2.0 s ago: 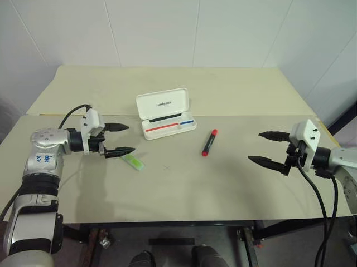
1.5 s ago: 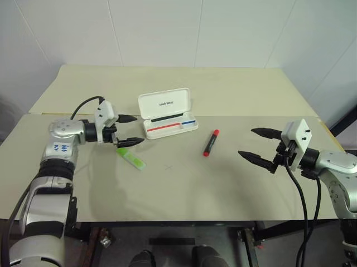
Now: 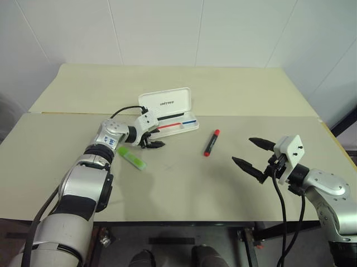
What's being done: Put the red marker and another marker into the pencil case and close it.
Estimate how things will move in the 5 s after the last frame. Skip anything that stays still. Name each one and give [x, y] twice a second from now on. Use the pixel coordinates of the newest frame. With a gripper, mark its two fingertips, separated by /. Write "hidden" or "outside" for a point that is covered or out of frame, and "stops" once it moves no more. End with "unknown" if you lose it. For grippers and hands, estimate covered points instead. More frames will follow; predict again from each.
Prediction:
white pencil case: [168, 113] [170, 114] [169, 113] [163, 111] [170, 115] [178, 115] [185, 141] [186, 154] [185, 156] [190, 164] [190, 164]
left gripper: [160, 131]/[166, 144] [161, 132]/[167, 144] [161, 133]/[166, 142] [160, 133]/[162, 137] [163, 137]/[166, 141] [161, 139]/[163, 144] [163, 163]/[165, 168] [165, 175]/[165, 180] [166, 179]/[166, 184] [169, 186]/[170, 191] [171, 181]/[168, 201]
right gripper: [249, 139]/[231, 157] [248, 140]/[231, 159] [248, 140]/[231, 159] [250, 139]/[233, 157] [250, 136]/[233, 155] [250, 135]/[235, 154] [266, 134]/[249, 154] [268, 137]/[252, 156] [268, 137]/[251, 156] [267, 136]/[250, 155] [266, 135]/[249, 154]

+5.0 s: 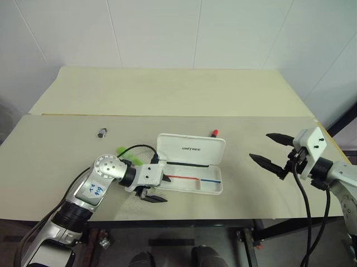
white pencil case: [190, 164] [190, 164] [190, 164] [190, 164] [188, 164] [185, 164] stops
red and black marker: [210, 143] [210, 143] [210, 143] [210, 143] [209, 142] [206, 141] [205, 141] stops
green highlighter: [131, 159] [131, 159] hidden [132, 159] [130, 159] [127, 161] [125, 162] stops
left gripper: [171, 181]/[168, 201] [175, 180]/[171, 208] [177, 150]/[181, 179] [155, 124]/[163, 149] [147, 115]/[157, 138] [146, 114]/[156, 137] [146, 114]/[156, 137] [147, 114]/[158, 137] [148, 114]/[159, 137] stops
right gripper: [266, 135]/[249, 154] [262, 136]/[246, 155] [256, 133]/[240, 151] [256, 126]/[238, 141] [249, 118]/[232, 132] [239, 109]/[224, 125] [230, 110]/[216, 126] [225, 117]/[211, 130] [219, 123]/[205, 133] [213, 127]/[199, 136] [210, 130]/[195, 136]

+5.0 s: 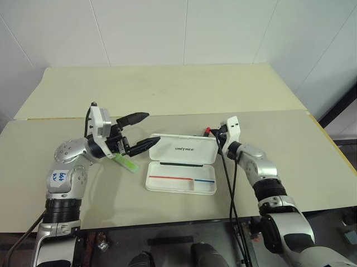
red and black marker: [203, 141] [206, 141] [211, 141] [212, 142] [205, 142] [209, 143] [206, 142] [208, 142] [211, 142] [214, 141] [225, 136]
right gripper: [210, 130]/[195, 136] [213, 131]/[197, 136] [208, 129]/[204, 132] [211, 131]/[206, 135] [219, 130]/[202, 134] [213, 125]/[198, 132] [210, 131]/[200, 138] [208, 132]/[202, 138] [206, 132]/[204, 135] [209, 131]/[205, 135] [220, 125]/[217, 129]

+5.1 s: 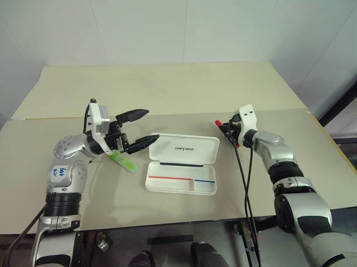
red and black marker: [228, 134] [230, 118] [221, 112] [207, 133] [191, 160] [186, 170] stops
left gripper: [150, 111]/[160, 136] [154, 120]/[160, 146] [156, 125]/[159, 152] [157, 131]/[159, 158] [156, 142]/[156, 169] [153, 149]/[154, 175] [150, 145]/[153, 172] [146, 140]/[152, 166] [125, 137]/[143, 152] [107, 139]/[136, 142] [109, 145]/[131, 146]
right gripper: [223, 124]/[219, 127] [224, 107]/[220, 112] [213, 100]/[211, 107] [195, 120]/[194, 128] [179, 149]/[179, 157] [176, 161]/[175, 169] [176, 156]/[176, 171] [175, 150]/[175, 179] [196, 138]/[195, 166] [204, 137]/[201, 162] [203, 136]/[200, 161]

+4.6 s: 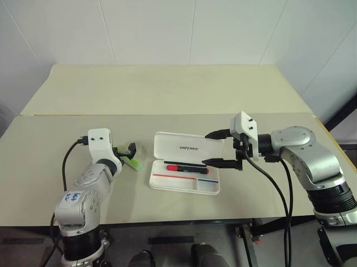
green highlighter: [129, 159] [128, 159] [126, 159] [126, 143] [127, 126] [153, 138] [170, 164] [171, 175] [176, 178] [181, 182] [182, 182]
small gray and black eraser: hidden hidden [96, 133] hidden hidden hidden hidden hidden hidden [106, 130] [106, 130]
left gripper: [104, 140]/[134, 143] [111, 146]/[130, 147] [118, 151]/[127, 150] [122, 134]/[131, 135] [126, 117]/[135, 121] [157, 128]/[161, 136] [178, 156]/[178, 167] [181, 168]/[178, 180] [186, 168]/[183, 184] [192, 168]/[189, 188] [169, 140]/[177, 159]
right gripper: [204, 137]/[201, 162] [203, 136]/[200, 161] [202, 136]/[199, 160] [209, 129]/[203, 153] [215, 122]/[207, 145] [225, 141]/[221, 166] [234, 164]/[232, 192] [235, 164]/[231, 191] [235, 165]/[230, 191] [236, 165]/[229, 191] [234, 162]/[228, 188]

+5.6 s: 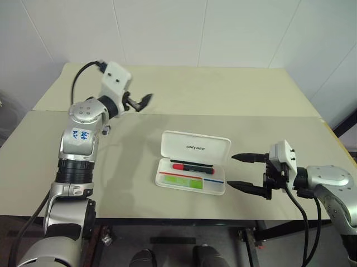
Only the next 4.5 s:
small gray and black eraser: [106, 130] [106, 130] [106, 130] [107, 129] [135, 109] [181, 119] [213, 154] [224, 177] [218, 184] [212, 185]
left gripper: [120, 91]/[152, 94] [90, 115]/[118, 116] [92, 127]/[115, 128] [100, 129]/[113, 130] [131, 108]/[138, 111] [178, 116]/[182, 123] [210, 149]/[213, 158] [221, 172]/[223, 181] [219, 176]/[220, 190] [220, 155]/[220, 182]
right gripper: [231, 157]/[226, 182] [227, 156]/[223, 181] [227, 156]/[223, 181] [228, 156]/[224, 181] [231, 153]/[227, 179] [236, 154]/[233, 180] [244, 158]/[239, 184] [252, 162]/[244, 187] [254, 161]/[245, 187] [254, 159]/[245, 185]

